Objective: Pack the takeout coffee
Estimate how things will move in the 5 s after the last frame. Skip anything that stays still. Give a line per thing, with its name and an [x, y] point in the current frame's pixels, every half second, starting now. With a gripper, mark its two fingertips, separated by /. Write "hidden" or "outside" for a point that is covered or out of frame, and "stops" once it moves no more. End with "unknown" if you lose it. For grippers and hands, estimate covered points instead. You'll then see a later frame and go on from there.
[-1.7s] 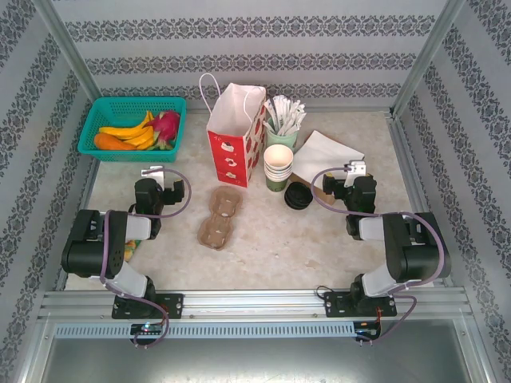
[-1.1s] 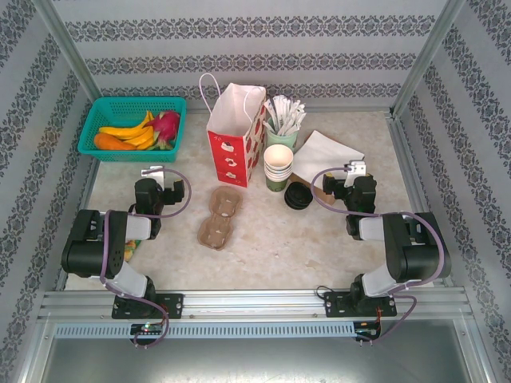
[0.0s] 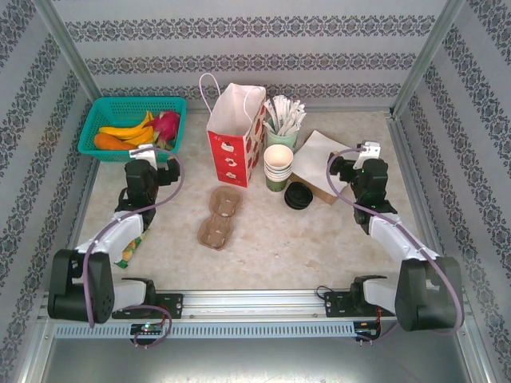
green paper cup: [278, 159] [278, 159] [278, 159] [278, 159] [277, 158] [277, 156] [276, 153] [277, 142] [271, 170] [266, 197] [262, 205]
robot's left gripper: [142, 161]/[171, 158] [157, 150]/[185, 144] [198, 157]/[224, 162] [201, 161]/[228, 165] [197, 161]/[225, 165] [194, 159]/[222, 163] [192, 159]/[221, 162] [192, 158]/[221, 161] [200, 164]/[228, 164] [199, 189]/[226, 184] [205, 199]/[233, 195]
robot's right gripper: [336, 153]/[364, 157] [313, 141]/[335, 150] [282, 142]/[307, 145] [288, 153]/[301, 154] [289, 154]/[298, 154] [291, 153]/[292, 153] [291, 147]/[291, 147] [295, 138]/[296, 138] [293, 164]/[294, 164] [282, 193]/[283, 193] [276, 203]/[276, 203]

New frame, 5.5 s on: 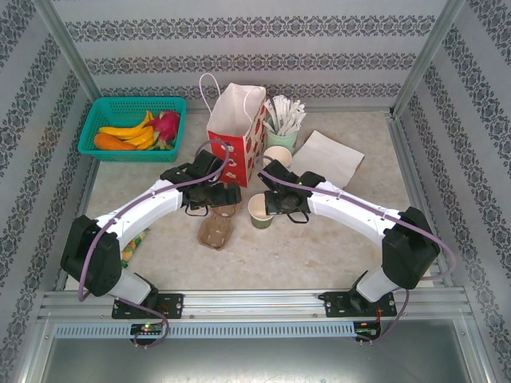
black cup lid: hidden hidden [298, 194] [298, 194] [297, 194] [296, 193] [296, 191] [301, 186] [302, 177] [298, 170] [294, 163]
robot's left gripper: [208, 202]/[236, 198] [213, 193]/[239, 191] [207, 185]/[234, 182] [205, 182]/[232, 178] [203, 182]/[230, 178] [202, 181]/[230, 178] [202, 182]/[229, 179] [205, 181]/[232, 178] [227, 166]/[252, 171] [266, 159]/[282, 165] [281, 155]/[289, 158]
robot's right gripper: [277, 205]/[277, 205] [271, 199]/[281, 199] [305, 192]/[317, 201] [300, 192]/[307, 206] [299, 195]/[304, 208] [299, 198]/[303, 206] [303, 197]/[305, 201] [310, 195]/[311, 196] [313, 185]/[313, 185] [308, 168]/[308, 168] [302, 166]/[303, 166]

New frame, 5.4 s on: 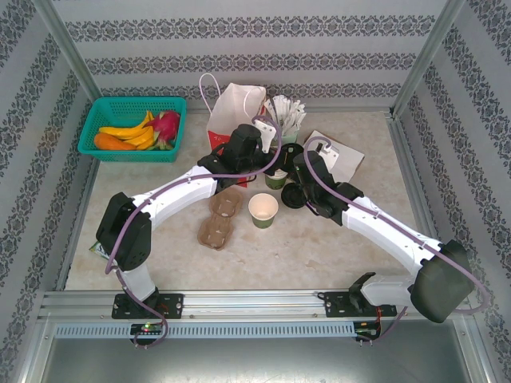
black cup lid: [291, 157] [282, 137] [274, 116] [279, 114] [282, 112] [282, 111] [282, 111] [284, 109] [289, 106] [303, 101] [289, 89]
robot's left gripper: [282, 154]/[285, 155] [282, 149]/[285, 151] [258, 107]/[259, 107] [273, 107]/[275, 111] [271, 103]/[274, 106] [273, 104]/[275, 107] [272, 104]/[274, 107] [271, 104]/[275, 109] [258, 97]/[276, 122] [223, 92]/[250, 102] [250, 98]/[253, 92]
robot's right gripper: [302, 165]/[303, 165] [306, 148]/[320, 159] [312, 129]/[321, 145] [307, 115]/[302, 142] [306, 106]/[292, 135] [291, 100]/[280, 121] [286, 98]/[280, 108] [287, 97]/[283, 103] [293, 93]/[289, 97] [310, 95]/[310, 96] [287, 88]/[292, 85]

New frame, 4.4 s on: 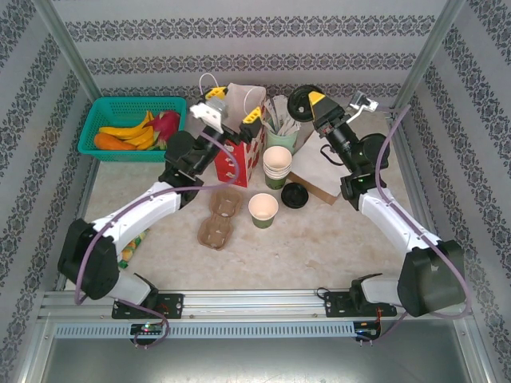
black cup lid: [305, 103] [293, 93] [275, 74] [268, 75] [265, 77] [263, 82] [264, 90] [262, 113] [250, 162] [250, 191] [256, 202]
robot's left gripper: [227, 90]/[258, 107] [246, 94]/[251, 88] [258, 102]/[258, 93] [262, 97]/[261, 89] [262, 94]/[261, 90] [261, 94]/[261, 94] [263, 99]/[263, 99] [253, 118]/[253, 118] [240, 168]/[240, 168] [241, 196]/[241, 196] [244, 203]/[244, 203]
robot's right gripper: [311, 94]/[310, 96] [291, 95]/[295, 91] [272, 79]/[277, 74] [265, 82]/[270, 77] [260, 86]/[265, 81] [256, 91]/[261, 85] [255, 95]/[260, 89] [269, 129]/[295, 109] [290, 170]/[315, 177] [285, 185]/[298, 200] [267, 190]/[278, 203]

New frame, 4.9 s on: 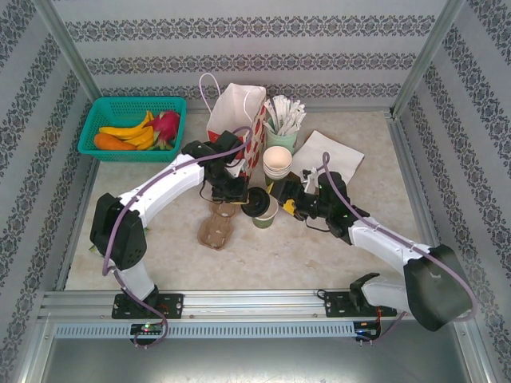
black cup lid: [255, 202] [256, 202] [260, 203] [261, 205] [263, 207] stops
robot's left gripper: [244, 203]/[244, 203] [246, 203]/[246, 203] [250, 203]/[250, 203] [251, 205]/[251, 205] [252, 205]/[252, 205] [256, 209]/[256, 209] stops
robot's right gripper: [268, 190]/[280, 203] [264, 191]/[275, 203] [264, 191]/[275, 203] [263, 191]/[275, 204] [263, 191]/[275, 204] [271, 195]/[284, 206] [277, 202]/[284, 207] [278, 205]/[281, 207] stops

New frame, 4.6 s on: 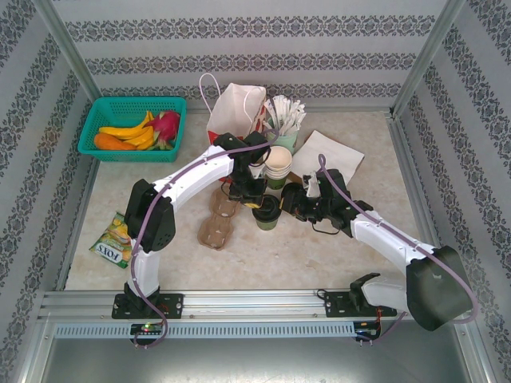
green paper cup: [267, 214] [267, 214] [267, 214] [266, 213] [263, 212] [259, 217] [259, 220] [257, 221] [258, 222] [263, 224] [266, 226]
black cup lid: [267, 208] [267, 209] [267, 209] [266, 209] [262, 208] [259, 212] [259, 214] [257, 215] [258, 216] [263, 219] [266, 221]
robot's right gripper: [280, 207]/[283, 209] [281, 207]/[283, 209] [281, 210]/[284, 212] [280, 209]/[284, 211] [280, 200]/[288, 207] [275, 205]/[282, 213] [271, 208]/[278, 216] [266, 208]/[273, 215] [267, 208]/[277, 217] [277, 205]/[285, 214] [274, 209]/[282, 217]

